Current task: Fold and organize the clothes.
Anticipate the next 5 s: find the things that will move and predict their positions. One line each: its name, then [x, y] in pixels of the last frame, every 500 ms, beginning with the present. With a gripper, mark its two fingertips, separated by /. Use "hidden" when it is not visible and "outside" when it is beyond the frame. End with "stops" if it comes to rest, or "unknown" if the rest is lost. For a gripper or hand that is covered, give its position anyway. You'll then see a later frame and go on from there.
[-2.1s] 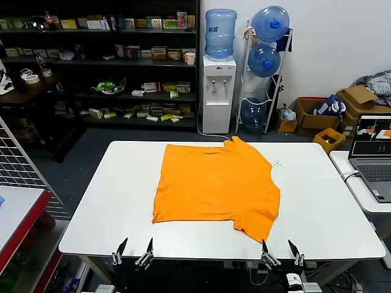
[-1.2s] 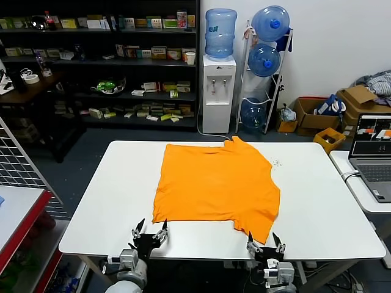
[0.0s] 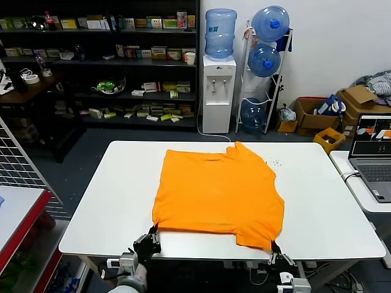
orange T-shirt: [219, 195] [221, 203] [222, 192] [222, 190] [222, 190] [222, 190] [222, 190] [222, 191] [222, 204] [223, 215] [223, 215]
robot's left gripper: [155, 220]/[157, 220] [156, 235]/[157, 235] [156, 212]/[158, 212] [163, 199]/[165, 199] [152, 199]/[167, 200] [149, 214]/[171, 214] [150, 213]/[165, 213] [157, 215]/[159, 215] [151, 217]/[153, 217] [143, 237]/[154, 236] [138, 193]/[160, 193]
robot's right gripper: [275, 244]/[273, 243] [285, 249]/[283, 248] [281, 210]/[279, 210] [269, 187]/[266, 187] [277, 193]/[261, 194] [293, 215]/[270, 214] [288, 218]/[274, 217] [287, 219]/[285, 218] [295, 235]/[293, 235] [309, 242]/[297, 242] [294, 182]/[272, 180]

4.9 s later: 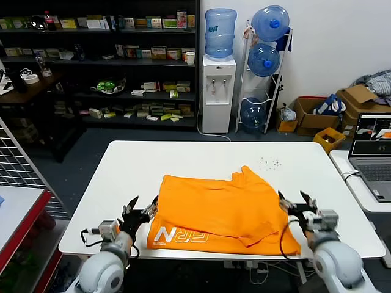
orange T-shirt: [223, 215] [223, 215] [223, 215] [223, 214] [222, 213] [222, 216] [222, 222] [222, 226] stops
robot's left gripper: [136, 204]/[157, 203] [154, 175]/[174, 176] [160, 175]/[178, 176] [167, 177]/[174, 177] [168, 176]/[169, 176] [166, 178]/[167, 178] [166, 190]/[167, 190] [160, 208]/[170, 209] [150, 214]/[172, 215] [149, 217]/[165, 218] [157, 218]/[161, 218]
robot's right gripper: [301, 191]/[278, 191] [269, 171]/[250, 169] [261, 174]/[243, 174] [254, 177]/[248, 177] [254, 174]/[253, 174] [264, 184]/[263, 184] [273, 199]/[271, 199] [283, 213]/[271, 213] [293, 220]/[268, 219] [295, 223]/[270, 222] [296, 224]/[271, 222]

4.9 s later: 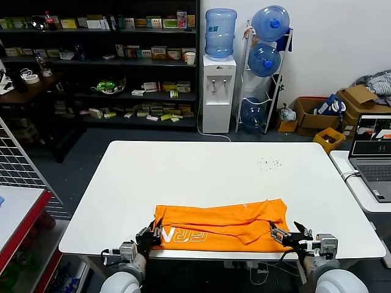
orange T-shirt: [221, 228] [213, 226] [153, 222] [142, 222] [150, 222] [159, 222] [164, 222] stops
robot's left gripper: [156, 218]/[161, 218] [152, 212]/[153, 212] [96, 205]/[98, 205] [85, 199]/[87, 199] [151, 203]/[153, 203] [180, 204]/[184, 203] [164, 203]/[181, 200] [126, 214]/[147, 213] [121, 216]/[140, 216] [133, 216]/[140, 216] [135, 210]/[137, 210]
robot's right gripper: [296, 224]/[271, 222] [293, 222]/[268, 220] [286, 218]/[261, 217] [282, 220]/[258, 219] [284, 226]/[260, 223] [284, 225]/[260, 222] [281, 224]/[258, 221] [279, 223]/[255, 221] [279, 225]/[256, 222] stops

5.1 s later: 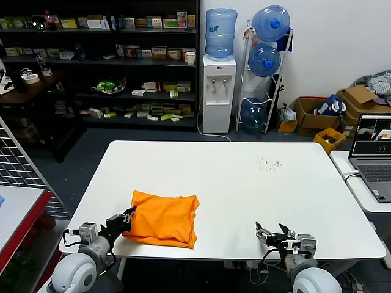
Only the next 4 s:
orange T-shirt: [161, 220] [131, 213] [126, 208] [127, 203] [146, 200] [195, 201] [221, 201] [227, 206] [227, 206]
robot's left gripper: [135, 207]/[136, 207] [114, 192]/[116, 192] [83, 179]/[85, 179] [93, 182]/[94, 183] [176, 186]/[177, 186] [232, 187]/[234, 186] [250, 188]/[254, 188] [210, 183]/[226, 181] [145, 191]/[168, 192]
robot's right gripper: [281, 226]/[257, 223] [280, 222]/[256, 220] [281, 219]/[257, 217] [284, 221]/[260, 219] [294, 230]/[269, 226] [299, 229]/[274, 225] [307, 225]/[281, 221] [304, 206]/[279, 207] [306, 201]/[280, 203]

